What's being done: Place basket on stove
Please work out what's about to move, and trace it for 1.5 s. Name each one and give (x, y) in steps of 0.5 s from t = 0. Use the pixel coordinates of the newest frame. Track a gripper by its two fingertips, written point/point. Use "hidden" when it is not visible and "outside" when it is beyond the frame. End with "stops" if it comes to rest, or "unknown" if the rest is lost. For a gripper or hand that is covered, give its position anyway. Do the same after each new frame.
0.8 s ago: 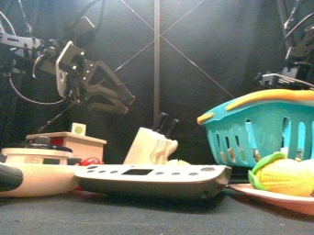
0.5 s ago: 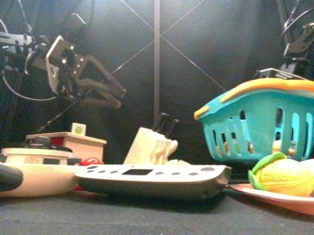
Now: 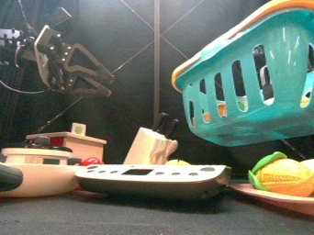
teal basket with orange handles: (256, 78) (224, 78) (194, 89) (175, 91)
left gripper: (113, 78)/(110, 94) (97, 69)/(97, 86) (89, 57)/(91, 75) (83, 46)/(88, 64)
right gripper: (233, 88)/(235, 94) (194, 89)/(196, 95) (165, 97)/(167, 103) (148, 99)/(150, 105)

